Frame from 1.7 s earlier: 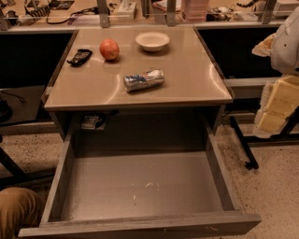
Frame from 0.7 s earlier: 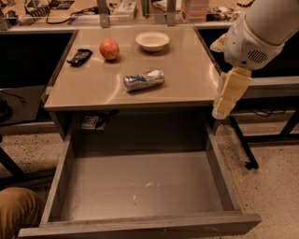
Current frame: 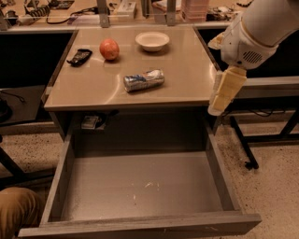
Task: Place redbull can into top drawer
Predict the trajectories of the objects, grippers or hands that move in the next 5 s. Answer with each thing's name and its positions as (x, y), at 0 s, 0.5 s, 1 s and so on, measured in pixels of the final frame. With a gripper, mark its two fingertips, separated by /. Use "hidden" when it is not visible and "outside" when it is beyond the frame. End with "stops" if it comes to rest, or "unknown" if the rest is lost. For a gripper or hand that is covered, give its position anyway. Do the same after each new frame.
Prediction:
robot gripper: (214, 113)/(208, 45) (197, 100)/(198, 38) (184, 93)/(186, 36) (174, 89)/(174, 37) (163, 88)/(162, 39) (155, 89)/(151, 43) (153, 91)/(147, 49) (151, 93)/(145, 54) (148, 94)/(143, 59) (145, 86)/(142, 70) (143, 85)/(140, 69)

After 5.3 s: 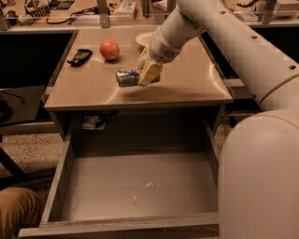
silver and blue Red Bull can: (138, 77) (135, 91) (132, 96) (136, 112) (145, 134) (146, 148) (143, 155) (142, 160) (142, 165) (142, 164) (143, 162)
robot gripper: (141, 84)/(137, 68) (139, 98)/(134, 80) (136, 104)/(132, 84) (140, 121)/(136, 100) (148, 144)/(144, 124) (147, 158)/(145, 139) (145, 165)/(143, 146) (143, 169)/(143, 151) (141, 174)/(143, 156) (141, 173)/(143, 155) (142, 176)/(149, 146)

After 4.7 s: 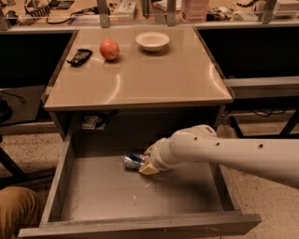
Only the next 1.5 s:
robot gripper: (142, 172)/(144, 154) (142, 179)/(151, 142) (142, 189)/(155, 136) (152, 185)/(168, 131)

